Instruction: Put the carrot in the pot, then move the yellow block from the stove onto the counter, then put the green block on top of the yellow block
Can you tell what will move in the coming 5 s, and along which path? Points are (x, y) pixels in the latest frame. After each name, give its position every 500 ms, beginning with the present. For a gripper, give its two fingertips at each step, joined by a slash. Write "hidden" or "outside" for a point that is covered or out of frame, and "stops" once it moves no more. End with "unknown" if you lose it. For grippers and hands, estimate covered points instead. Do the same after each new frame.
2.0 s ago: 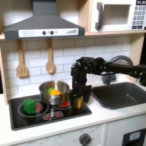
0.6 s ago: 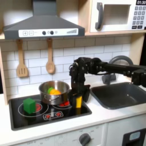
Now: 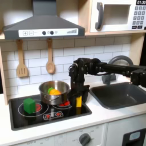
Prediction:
yellow block: (77, 100) (77, 100) (76, 98) (76, 96) (76, 96) (79, 96) (83, 95) (86, 95) (88, 97) (89, 98) (91, 100)
gripper: (73, 106)/(80, 102) (73, 106)/(80, 102) (73, 103)/(80, 98) (72, 100)/(79, 96) (71, 100)/(79, 96) (75, 102)/(82, 98) (80, 99)/(88, 95) (82, 100)/(89, 96) (83, 101)/(91, 98) (85, 103)/(93, 100) (86, 105)/(94, 102)

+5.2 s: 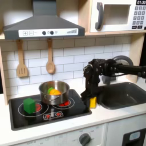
gripper: (87, 106)/(95, 103) (88, 107)/(96, 104) (87, 108)/(97, 104) (87, 108)/(97, 104) (86, 104)/(96, 100) (87, 103)/(97, 98) (87, 100)/(97, 95) (87, 96)/(97, 92) (77, 94)/(88, 89) (65, 95)/(76, 90) (52, 96)/(62, 90)

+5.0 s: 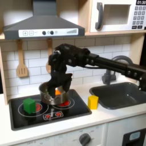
gripper: (52, 96)/(62, 90) (35, 98)/(46, 92) (25, 101)/(35, 94) (29, 100)/(38, 94) (31, 102)/(38, 96) (26, 101)/(34, 94) (24, 101)/(32, 94) (23, 107)/(32, 99) (22, 106)/(30, 99) (22, 107)/(30, 99) (22, 108)/(30, 100)

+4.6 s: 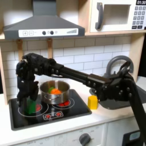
green block: (29, 106) (29, 106) (29, 106) (28, 107) (28, 107) (27, 108) (30, 108) (35, 107) (38, 107) (43, 106) (49, 104)
gripper: (22, 107)/(30, 100) (22, 108)/(30, 100) (23, 112)/(31, 104) (22, 113)/(30, 106) (24, 112)/(28, 108) (25, 112)/(29, 108) (27, 111)/(31, 107) (32, 111)/(36, 107) (35, 110)/(39, 106) (40, 109)/(45, 105) (46, 108)/(50, 104)

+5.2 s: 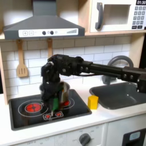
green block: (52, 103) (59, 102) (65, 101) (73, 98) (79, 94) (89, 89) (98, 86) (107, 84) (112, 83) (112, 84) (103, 87)
gripper: (49, 107)/(54, 102) (55, 107)/(59, 103) (63, 105)/(67, 101) (70, 100)/(74, 96) (77, 96)/(81, 92) (86, 91)/(91, 87) (94, 89)/(99, 86) (104, 87)/(109, 84) (110, 85)/(115, 83) (108, 87)/(113, 84) (96, 89)/(102, 87)

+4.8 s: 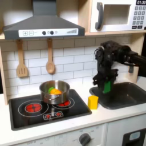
green block: (104, 86) (100, 88) (95, 91) (92, 93) (96, 92) (94, 93) (93, 93) (93, 93) (96, 93) (96, 93) (95, 94)
gripper: (100, 89)/(106, 86) (92, 91)/(97, 89) (87, 94)/(92, 92) (88, 97)/(94, 95) (92, 96)/(97, 93) (91, 96)/(96, 94) (89, 97)/(95, 95) (90, 97)/(96, 95) (93, 96)/(98, 94) (92, 96)/(97, 94) (91, 97)/(97, 95)

